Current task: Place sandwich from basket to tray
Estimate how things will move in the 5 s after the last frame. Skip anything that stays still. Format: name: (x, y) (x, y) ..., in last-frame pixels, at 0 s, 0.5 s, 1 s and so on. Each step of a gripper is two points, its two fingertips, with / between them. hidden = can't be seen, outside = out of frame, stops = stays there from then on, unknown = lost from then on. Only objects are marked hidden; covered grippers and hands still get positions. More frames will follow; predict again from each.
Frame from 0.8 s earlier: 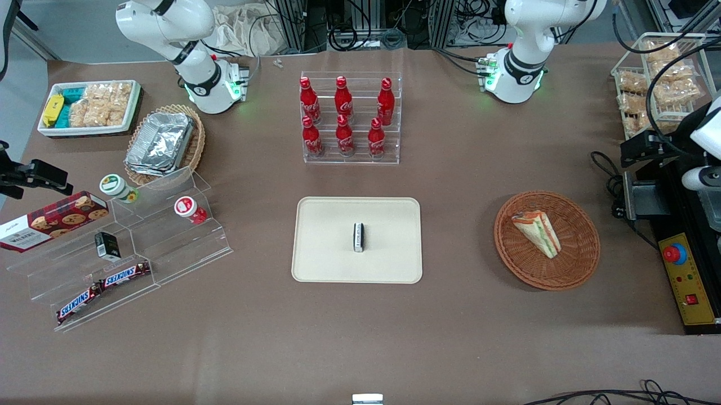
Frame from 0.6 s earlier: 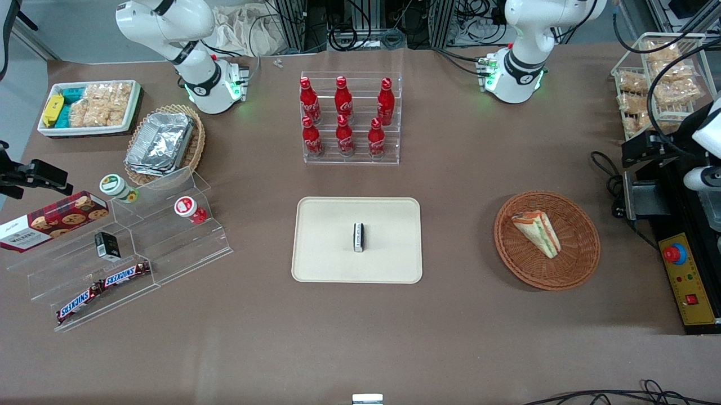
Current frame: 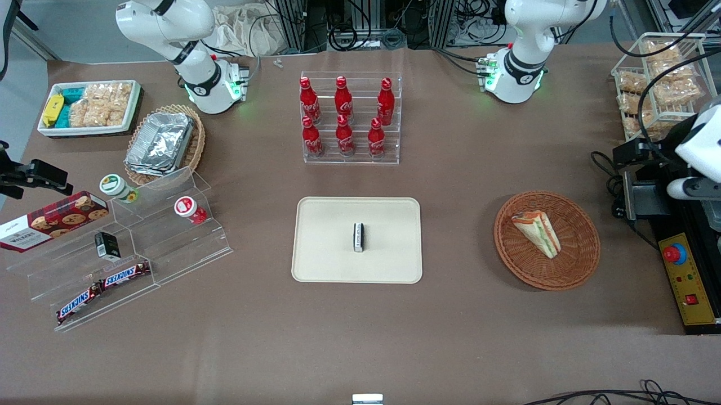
wrapped triangular sandwich: (537, 232) (537, 232) (537, 232) (537, 232) (537, 232) (541, 228) (560, 216) (589, 197) (517, 206) hidden hidden
gripper: (616, 171)/(666, 171) (581, 190)/(622, 191) (549, 218)/(582, 210) (538, 231)/(565, 217) (532, 238)/(556, 223) (535, 233)/(547, 225) (556, 218)/(565, 212) (585, 191)/(592, 189) (522, 194)/(529, 194) (429, 217)/(435, 218) (402, 229)/(407, 230)

